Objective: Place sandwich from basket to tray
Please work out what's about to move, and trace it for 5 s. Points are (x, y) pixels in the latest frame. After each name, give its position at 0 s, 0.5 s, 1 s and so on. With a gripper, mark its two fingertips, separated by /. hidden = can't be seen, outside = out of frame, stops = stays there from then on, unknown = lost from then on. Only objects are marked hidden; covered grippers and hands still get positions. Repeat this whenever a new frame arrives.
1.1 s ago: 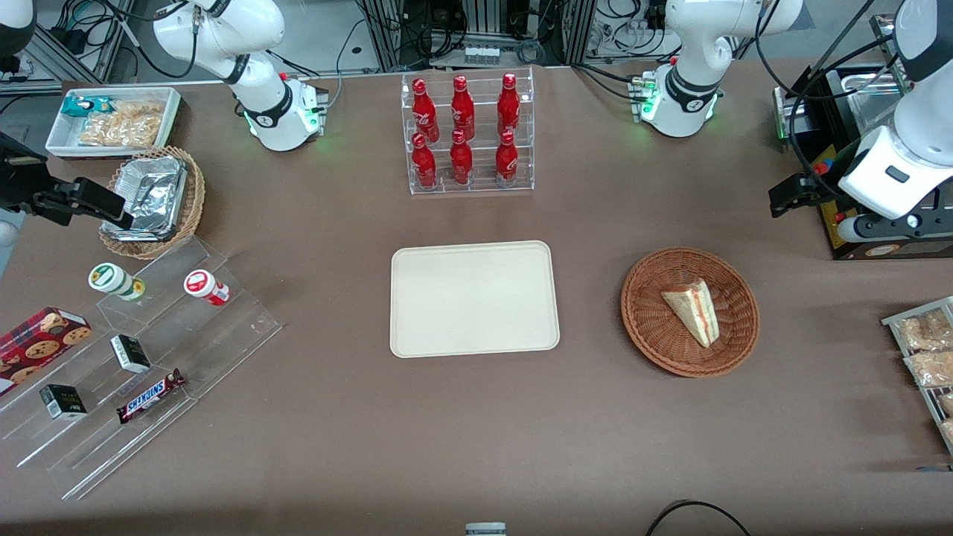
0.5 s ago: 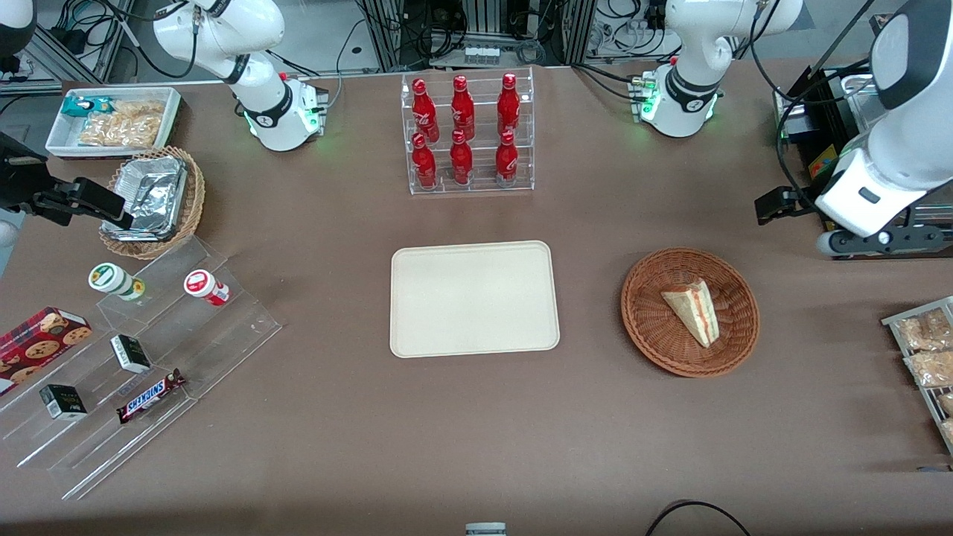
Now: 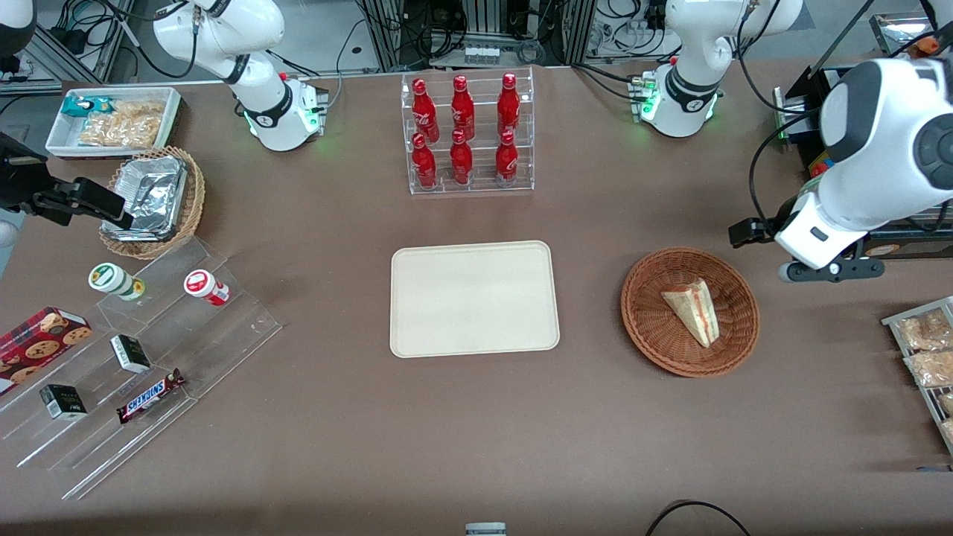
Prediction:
wrapped triangular sandwich: (692, 311) (692, 311) (692, 311) (692, 311) (692, 311) (692, 311) (692, 311) (692, 311) (652, 307) (598, 302) (544, 296)
gripper: (736, 243)/(788, 240) (714, 261)/(760, 259) (704, 268)/(748, 265) (697, 274)/(736, 261) (696, 284)/(728, 261) (686, 295)/(714, 270) (681, 306)/(708, 281) (680, 303)/(698, 288) (696, 282)/(704, 278) (633, 273)/(640, 271) (548, 268)/(555, 267)

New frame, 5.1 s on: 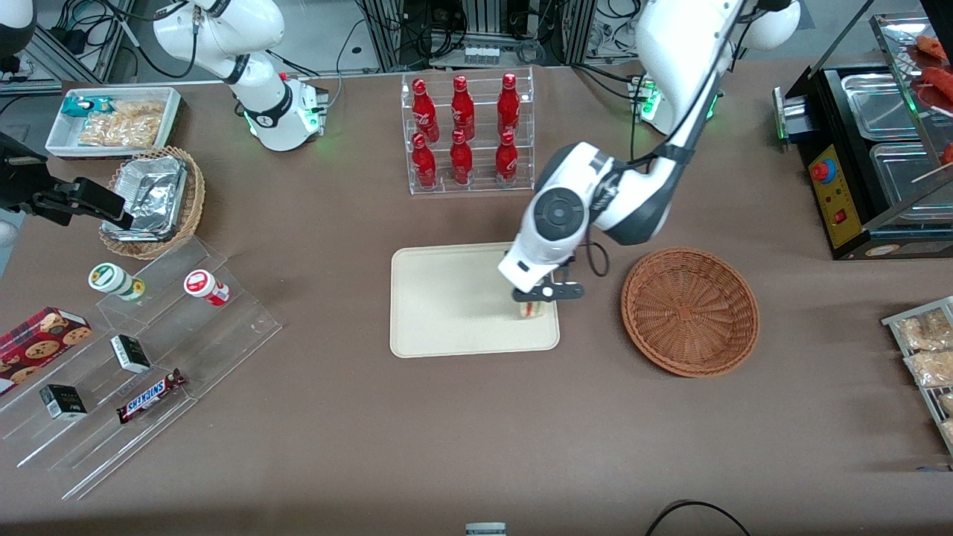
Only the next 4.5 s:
wrapped triangular sandwich: (529, 295) (490, 293) (473, 292) stops
gripper: (531, 265)/(538, 265) (491, 266)/(498, 265) (468, 268)/(474, 267) (474, 277)/(480, 276) (474, 277)/(479, 276) (467, 277)/(482, 273) (446, 275)/(486, 265) (492, 265)/(537, 251) (573, 275)/(620, 262) (661, 260)/(713, 253)

